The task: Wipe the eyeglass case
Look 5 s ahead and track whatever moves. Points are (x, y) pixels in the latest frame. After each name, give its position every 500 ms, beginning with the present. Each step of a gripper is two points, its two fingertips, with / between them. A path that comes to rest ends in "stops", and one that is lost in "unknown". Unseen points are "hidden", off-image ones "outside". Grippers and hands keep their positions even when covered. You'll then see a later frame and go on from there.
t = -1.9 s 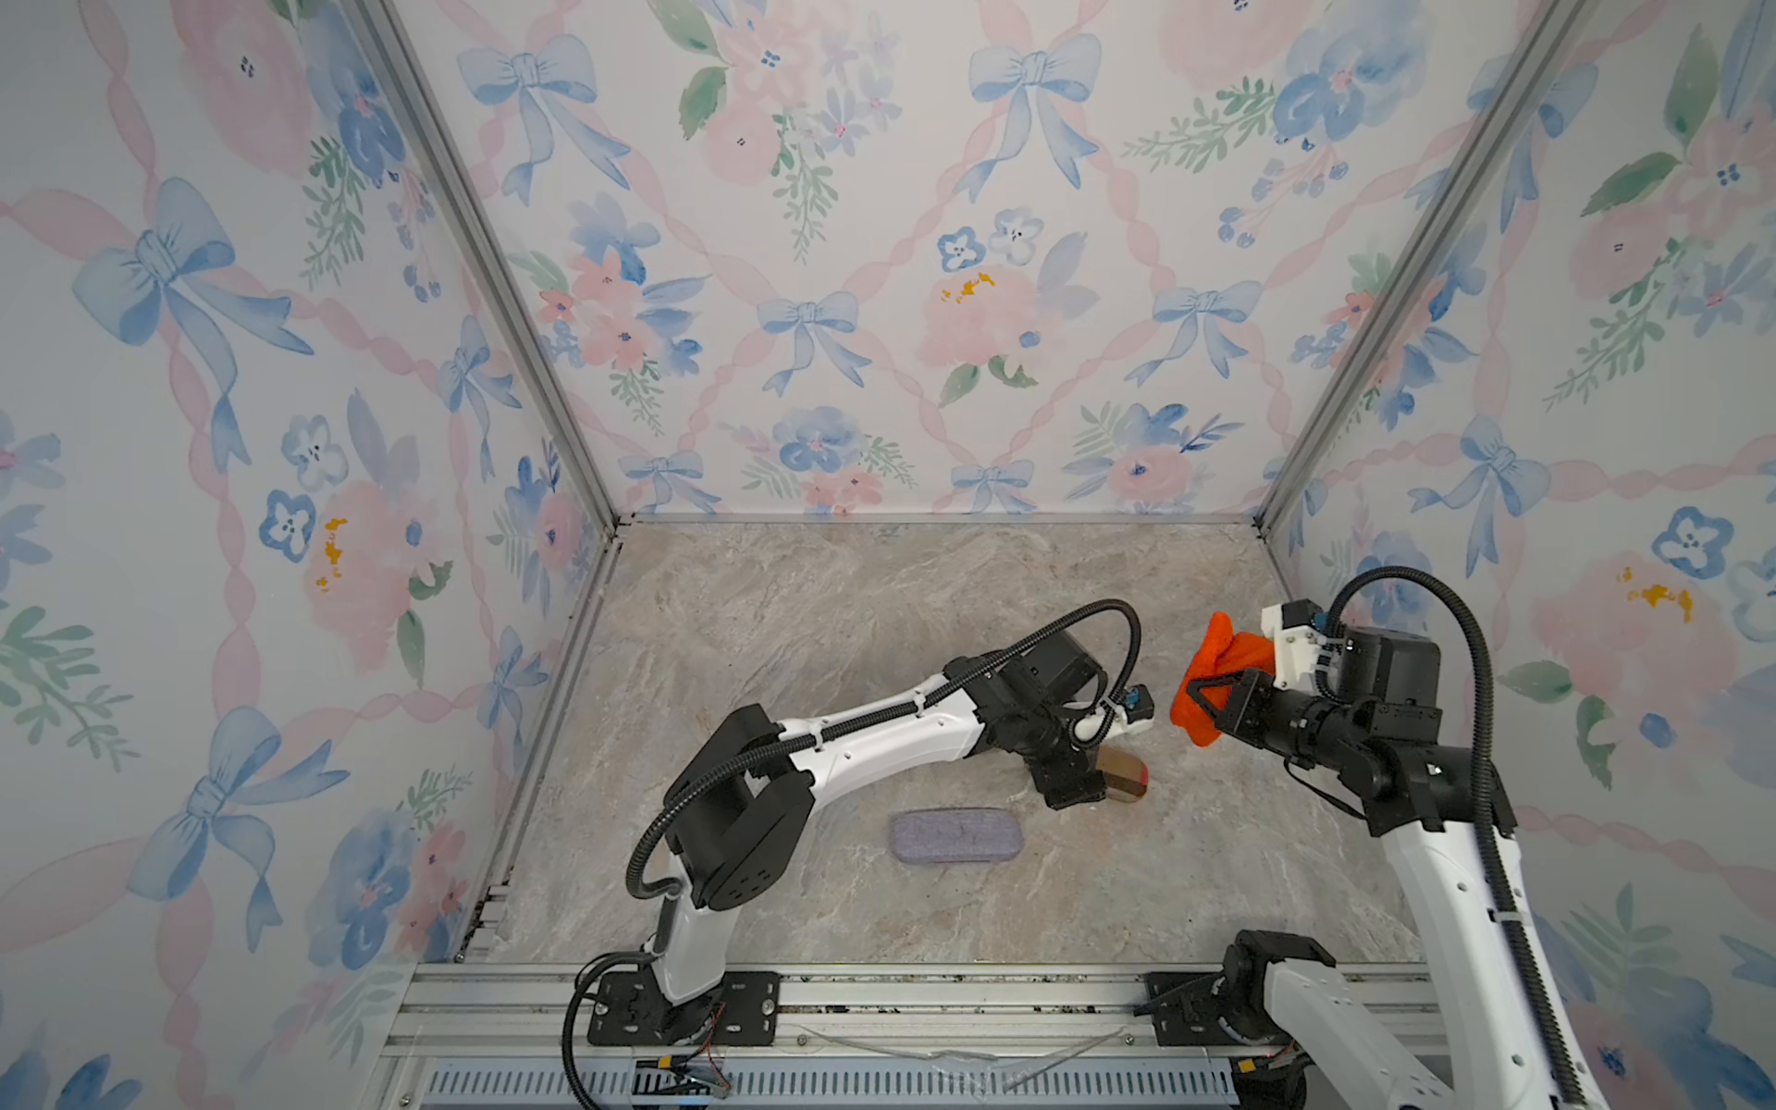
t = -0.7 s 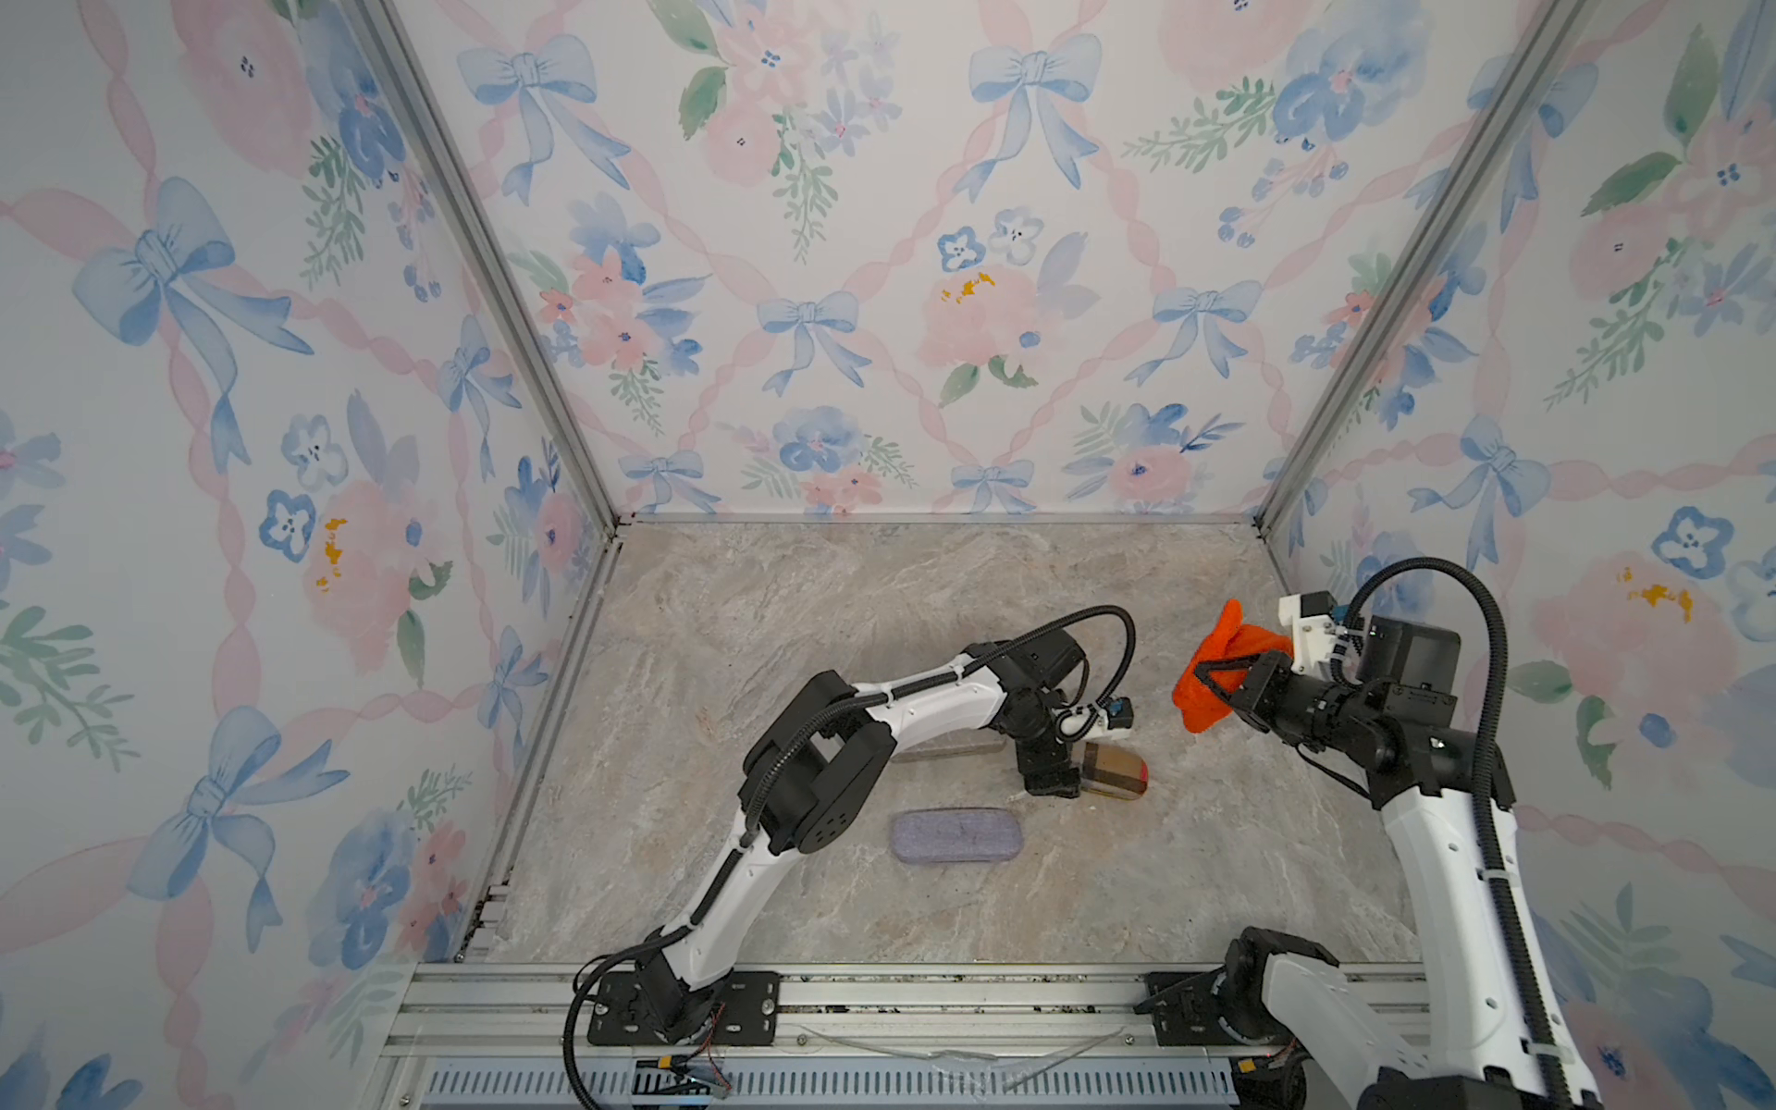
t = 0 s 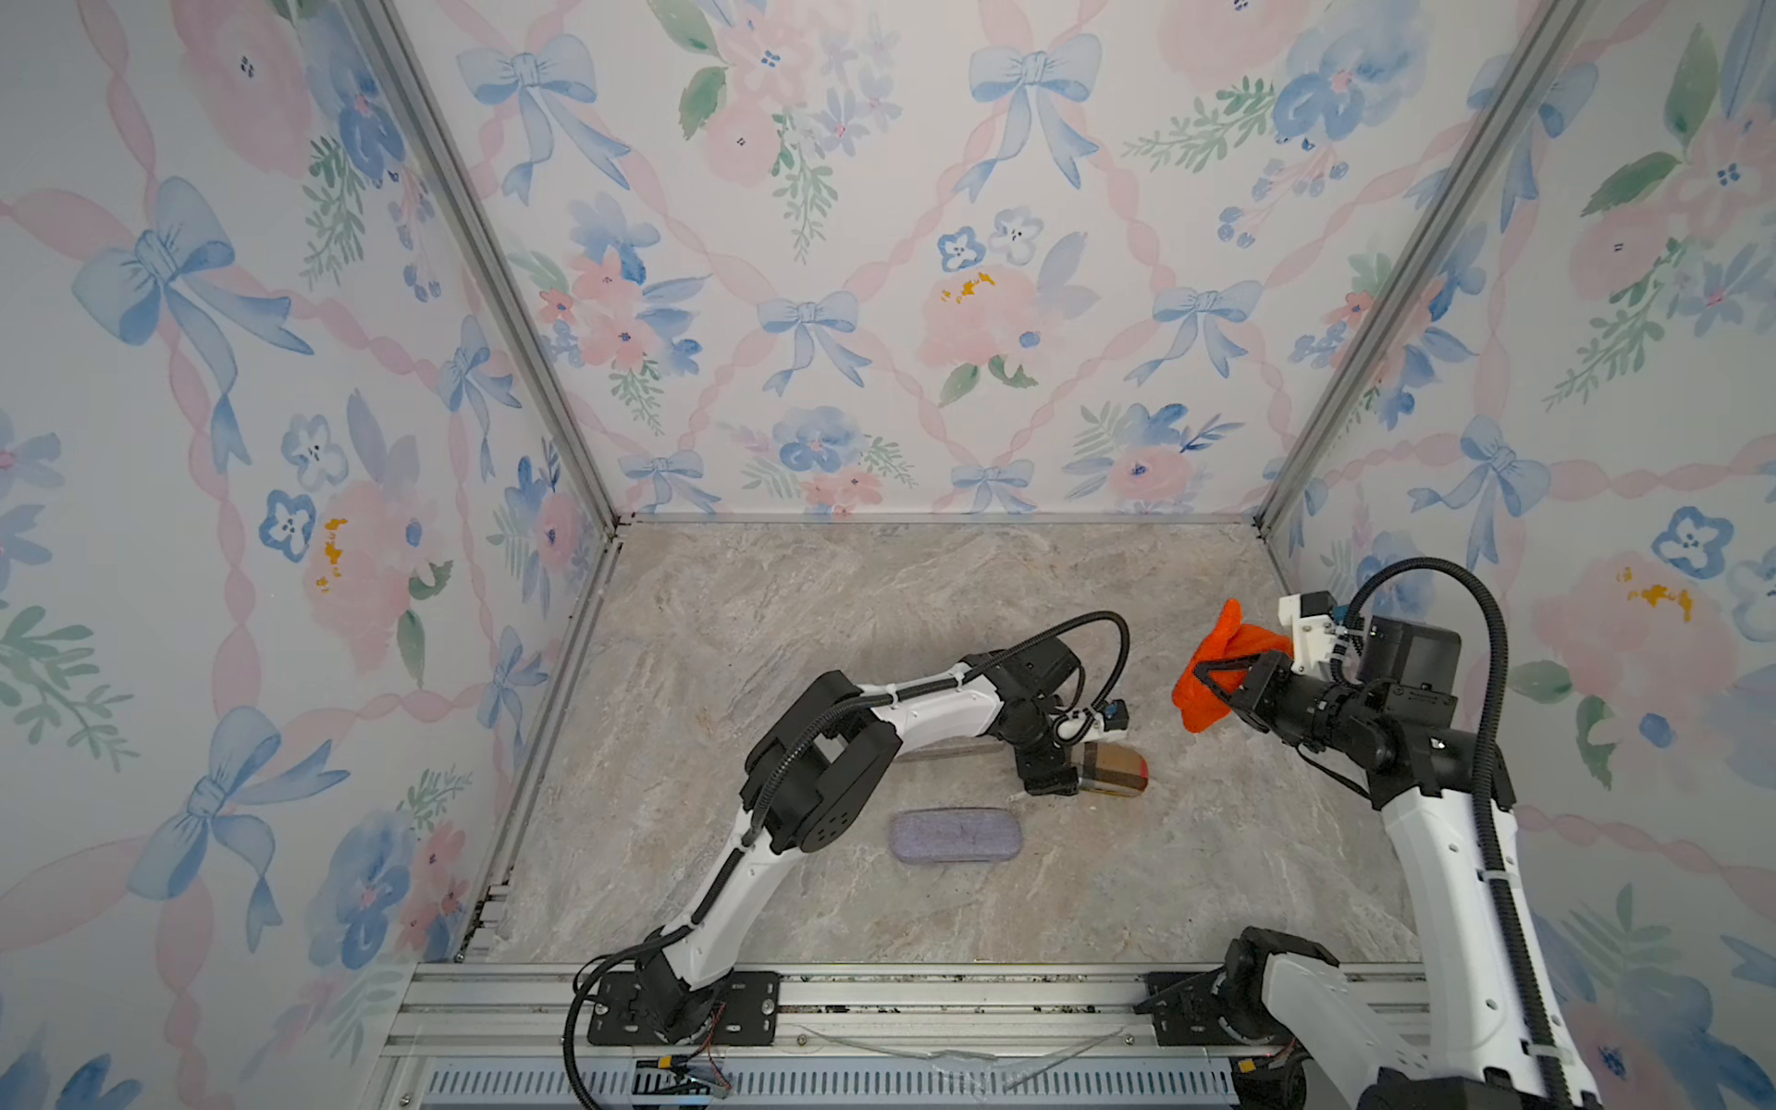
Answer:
brown plaid eyeglass case: (1096, 763) (1099, 755) (1110, 743) (1097, 746) (1093, 744) (1090, 744) (1085, 743) stops
orange cloth: (1229, 666) (1211, 677) (1171, 700) (1126, 718) (1141, 705) (1152, 704) (1150, 694) (1119, 652) (1099, 644) (1096, 657) (1133, 664)
robot's left gripper: (1062, 744)/(1073, 794) (1064, 747)/(1073, 785) (1078, 722)/(1090, 769) (1068, 731)/(1085, 778) (1059, 724)/(1077, 771) (1055, 724)/(1074, 770) (1044, 723)/(1063, 770) (1055, 705)/(1059, 749) stops
robot's right gripper: (1199, 668)/(1202, 671) (1199, 670)/(1203, 673) (1156, 708)/(1160, 710) (1120, 738)/(1123, 740) (1114, 725)/(1118, 727) (1121, 726)/(1124, 727) (1132, 704)/(1135, 707) (1145, 625)/(1148, 627) (1135, 679)/(1138, 682) (1067, 676)/(1070, 678) (1090, 690)/(1093, 692)

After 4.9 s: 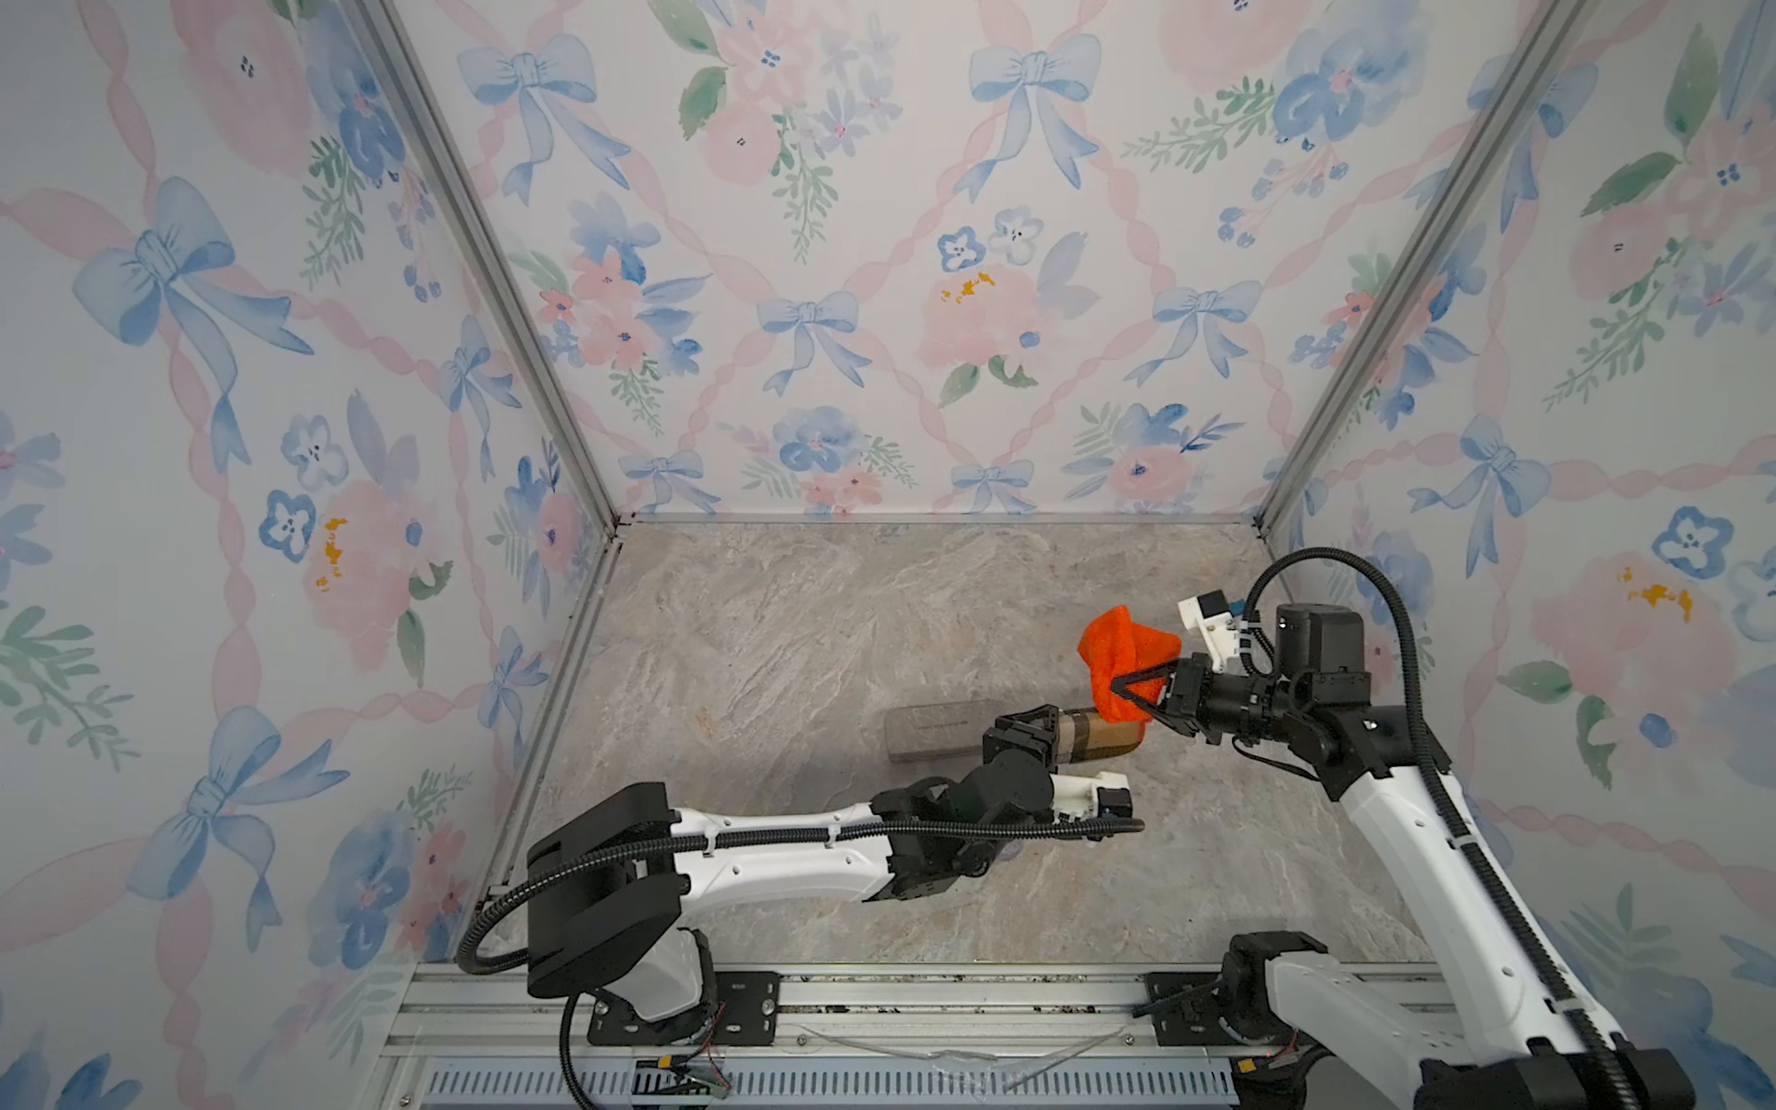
brown plaid eyeglass case: (1082, 735) (1072, 714) (1062, 691) (1057, 658) (1060, 667) (1055, 674) (1054, 674) (1053, 671) (1065, 666) (1076, 659) (1073, 632)
orange cloth: (1127, 663) (1158, 666) (1189, 668) (1205, 664) (1134, 668) (1113, 655) (1111, 657) (1121, 646) (1154, 644) (1182, 642) (1137, 657)
robot's left gripper: (1052, 707)/(1052, 749) (1047, 709)/(1046, 750) (1021, 678)/(1035, 721) (1010, 658)/(1043, 695) (1033, 684)/(1061, 712) (1028, 702)/(1055, 726) (1034, 706)/(1058, 721) (1030, 703)/(1055, 717) (1027, 708)/(1050, 722) (1043, 687)/(1059, 708) (1052, 673)/(1065, 693)
robot's right gripper: (1112, 687)/(1115, 689) (1096, 691)/(1099, 693) (1166, 680)/(1169, 683) (1181, 683)/(1185, 685) (1103, 703)/(1109, 701) (1079, 688)/(1084, 686) (1077, 692)/(1082, 690) (1087, 681)/(1092, 679) (1119, 660)/(1124, 660) (1142, 668)/(1145, 667) (1068, 684)/(1070, 682)

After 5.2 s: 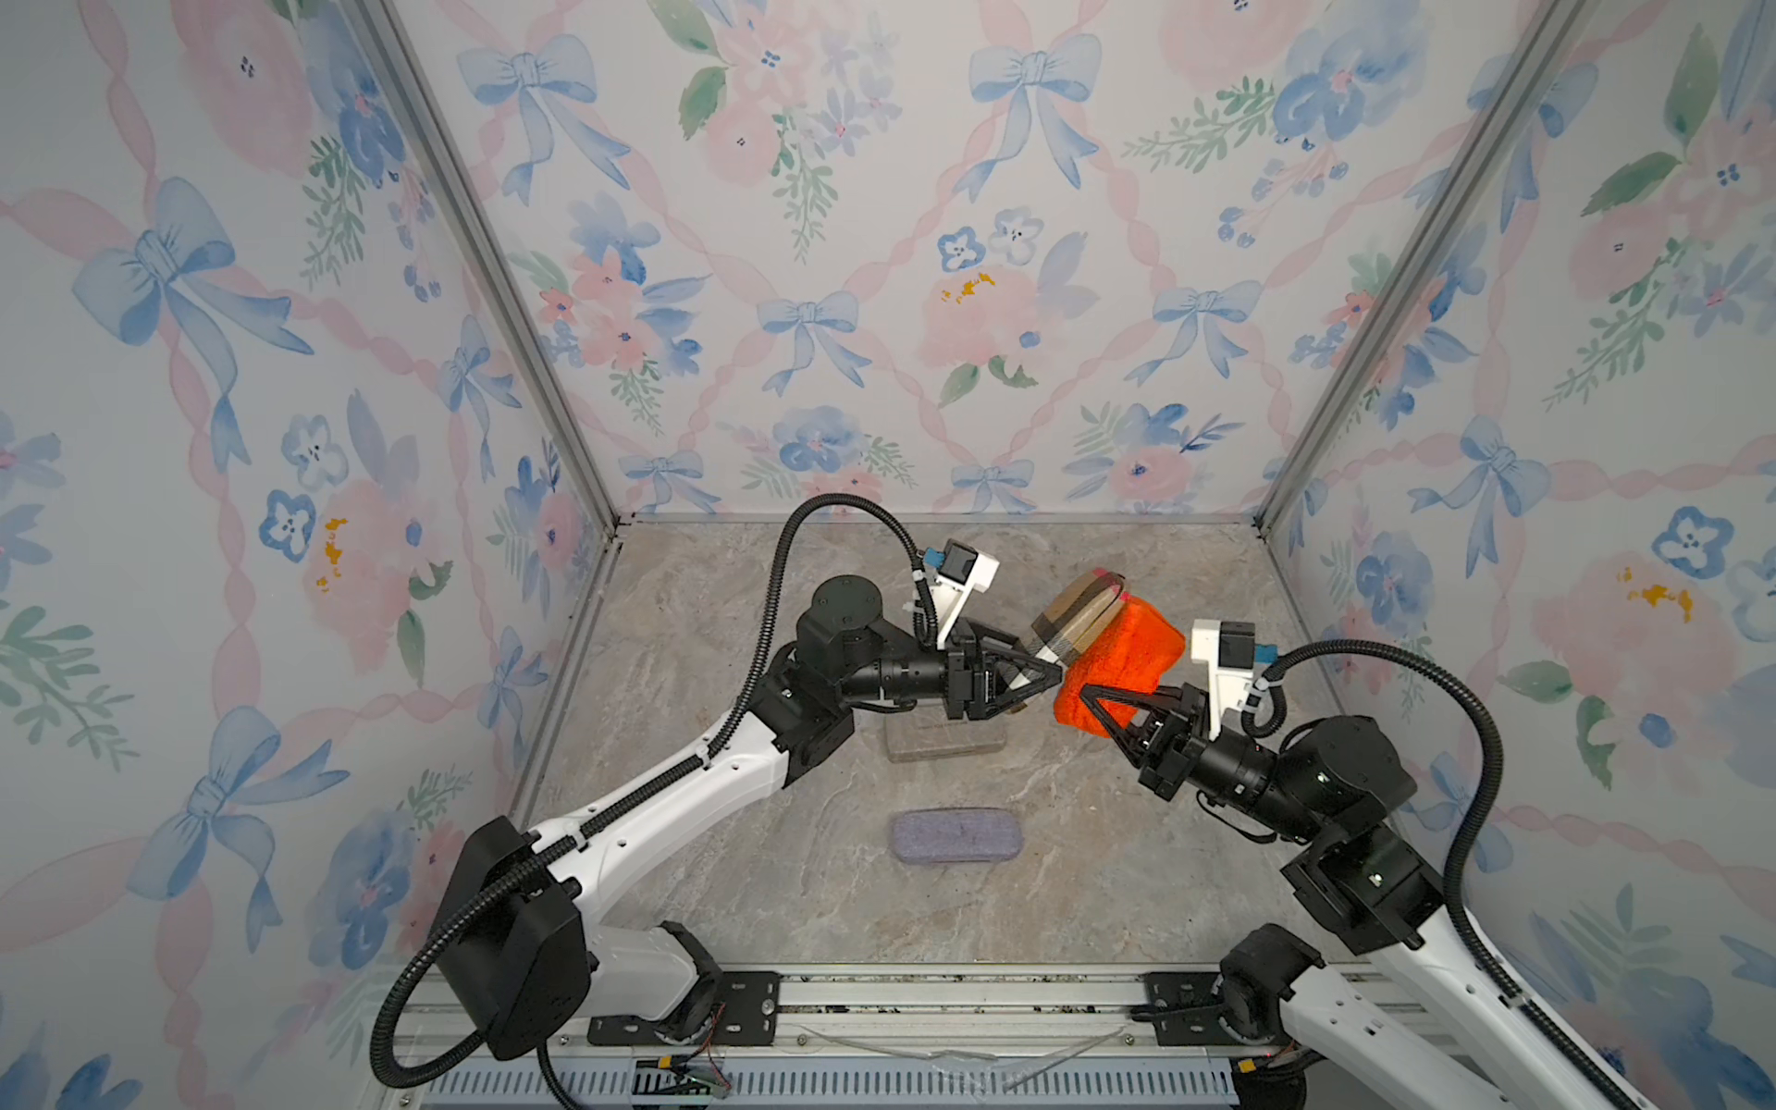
brown plaid eyeglass case: (1071, 622) (1066, 614) (1073, 616) (1070, 633) (1066, 646) (1062, 658) (1053, 699) (1040, 688) stops
orange cloth: (1118, 663) (1112, 673) (1098, 684) (1126, 645) (1143, 627) (1122, 650) (1131, 610) (1125, 600) (1101, 603) (1074, 608) (1065, 613)
robot's left gripper: (1041, 654)/(1056, 673) (1041, 653)/(1057, 670) (1045, 661)/(1058, 680) (1043, 673)/(1059, 688) (1040, 676)/(1057, 693) (1037, 697)/(1054, 717) (1013, 722)/(1030, 752) (1003, 706)/(1022, 734) stops
robot's right gripper: (1083, 689)/(1084, 685) (1063, 665)/(1065, 662) (1063, 692)/(1064, 689) (1113, 628)/(1115, 626) (1069, 706)/(1071, 702) (1123, 610)/(1126, 608) (1110, 632)/(1112, 631) (1101, 634)/(1102, 635) (1089, 632)/(1090, 634) (1074, 625)/(1074, 627) (1051, 630)/(1052, 633)

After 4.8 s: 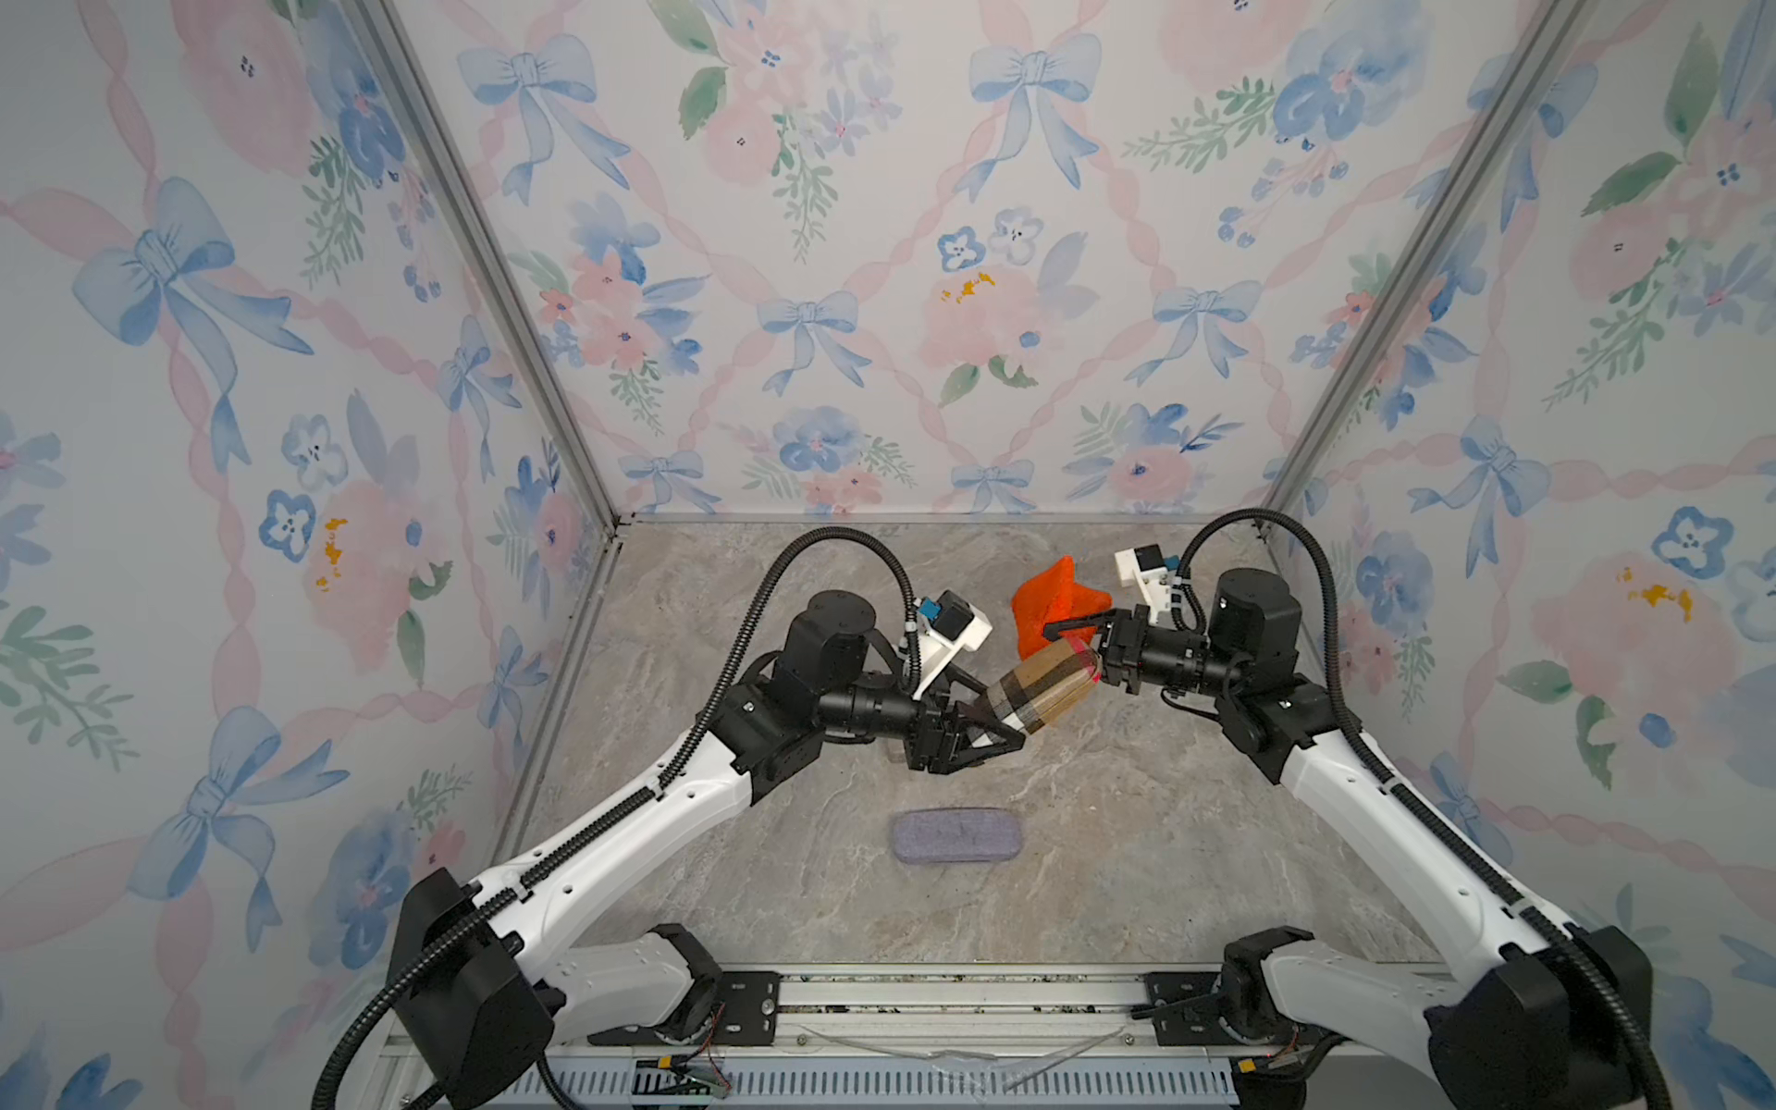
brown plaid eyeglass case: (1038, 688) (1028, 687) (1018, 686) (1010, 685) (1031, 720) (1031, 720) (1041, 666) (1115, 697) (1136, 740) stops
orange cloth: (1060, 610) (1070, 616) (1079, 622) (1093, 627) (1093, 623) (1082, 627) (1160, 627) (1225, 657) (1260, 668) (1248, 675) (1240, 678)
robot's left gripper: (1003, 706)/(1019, 738) (999, 723)/(1012, 756) (994, 724)/(1005, 754) (979, 708)/(994, 734) (998, 737)/(1010, 766) (991, 732)/(1006, 760) (1003, 678)/(1024, 707) (1074, 685)/(1086, 724) (1109, 725)/(1113, 763) (1117, 720)/(1121, 757) (1119, 710)/(1128, 766)
robot's right gripper: (1045, 630)/(1046, 633) (1072, 629)/(1073, 631) (1064, 634)/(1064, 637) (1082, 645)/(1082, 648) (1094, 632)/(1095, 634) (1067, 655)/(1067, 657) (1142, 649)/(1143, 651) (1201, 685)/(1207, 687) (1234, 692)/(1240, 694) (1221, 698)/(1227, 701) (1218, 697)/(1224, 699)

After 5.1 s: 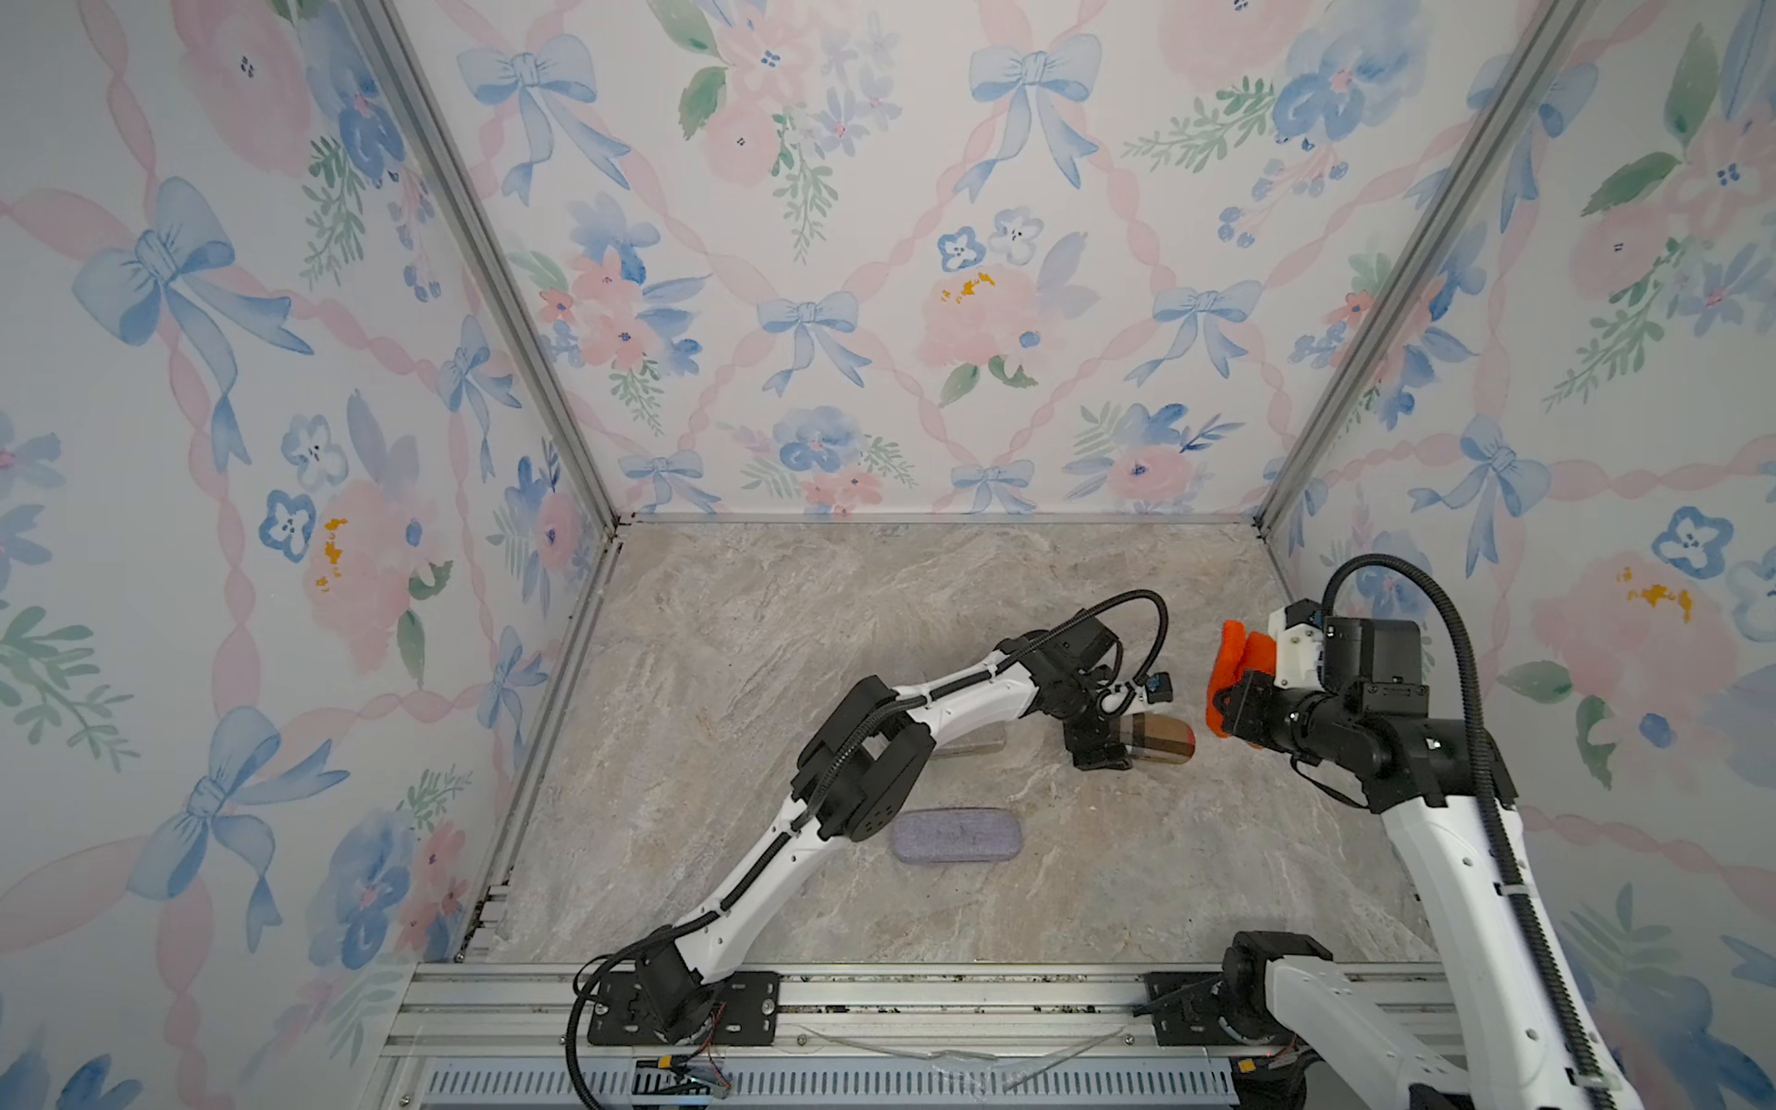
lavender eyeglass case: (955, 835) (955, 835) (955, 835) (955, 835) (957, 835) (957, 833) (964, 834) (970, 835) (973, 835) (1000, 805) (1007, 791)
orange cloth: (1240, 677) (1224, 663) (1158, 639) (1120, 629) (1116, 635) (1116, 640) (1117, 643) (1120, 652) (1126, 669) (1083, 726) (1056, 742)
robot's left gripper: (1120, 711)/(1129, 767) (1058, 676)/(1073, 743) (942, 749)/(964, 816) (920, 798)/(944, 865) (910, 816)/(932, 879) (909, 818)/(930, 871) (918, 817)/(939, 871) (930, 831)/(947, 877) (932, 831)/(948, 873) (980, 778)/(997, 824) (976, 767)/(995, 813)
robot's right gripper: (1219, 698)/(1225, 700) (1200, 686)/(1206, 688) (1123, 657)/(1129, 658) (1097, 647)/(1102, 648) (1092, 654)/(1097, 654) (1091, 665)/(1096, 666) (1093, 666)/(1098, 666) (1096, 672)/(1101, 673) (1104, 688)/(1109, 688) (1069, 768)/(1073, 769) (1038, 769)/(1042, 770)

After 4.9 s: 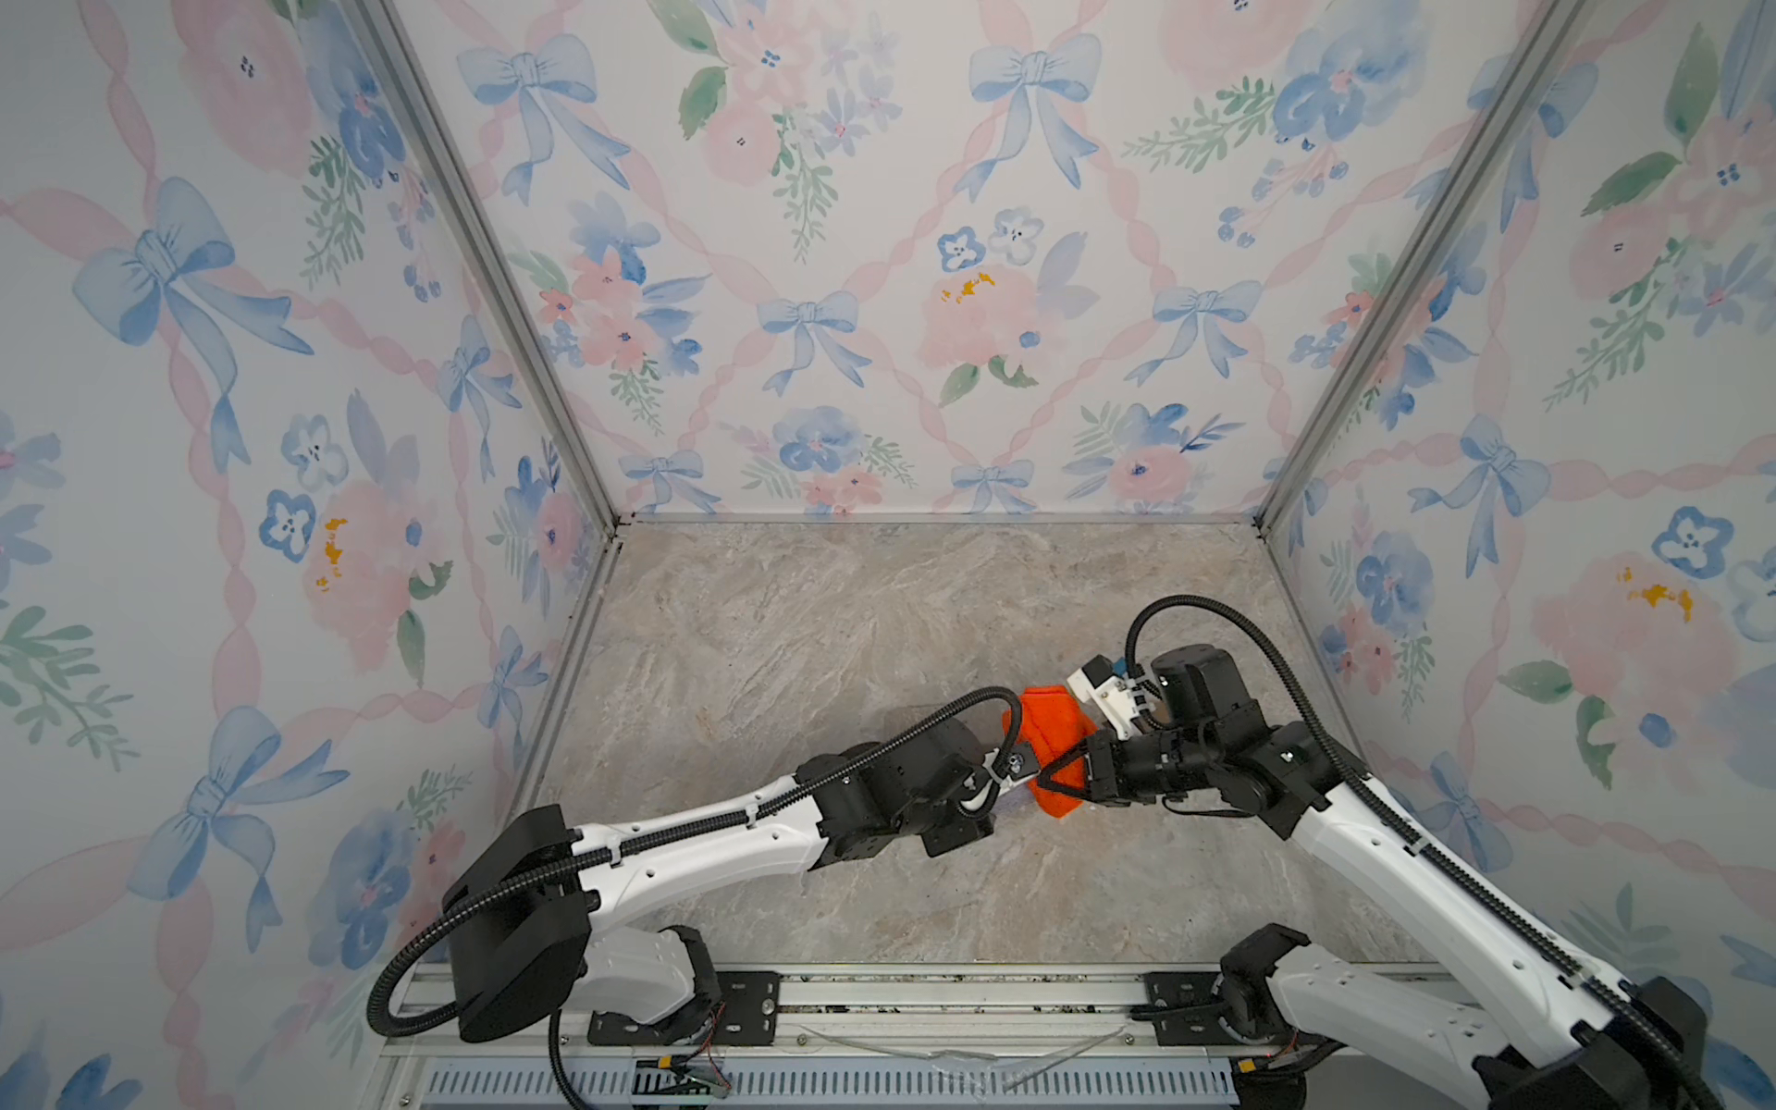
lavender eyeglass case: (1005, 794) (1014, 784) (1013, 785) (1006, 786) (1011, 779) (1008, 773) (1023, 753) (1035, 742) (1043, 735) (1046, 744) (1036, 752)
orange cloth: (1057, 746) (1053, 729) (1038, 728) (1013, 745) (1041, 723) (1025, 731) (1111, 684) (1128, 646) (1041, 641) (1030, 672) (1040, 680)
robot's left gripper: (972, 770)/(990, 817) (981, 767)/(1000, 813) (976, 765)/(996, 811) (988, 752)/(1009, 799) (985, 748)/(1007, 794) (979, 744)/(1001, 789) (977, 734)/(1001, 779) (981, 732)/(996, 778) (1006, 711)/(1006, 750) (1011, 717)/(1005, 755) (1002, 725)/(996, 762)
robot's right gripper: (1040, 778)/(1044, 779) (1005, 774)/(1008, 775) (994, 780)/(996, 781) (1019, 759)/(1021, 760) (1053, 738)/(1054, 740) (1019, 759)/(1021, 761) (1111, 717)/(1113, 719) (1126, 663)/(1129, 665) (1028, 664)/(1031, 665) (1020, 698)/(1024, 699) (1057, 709)/(1060, 710)

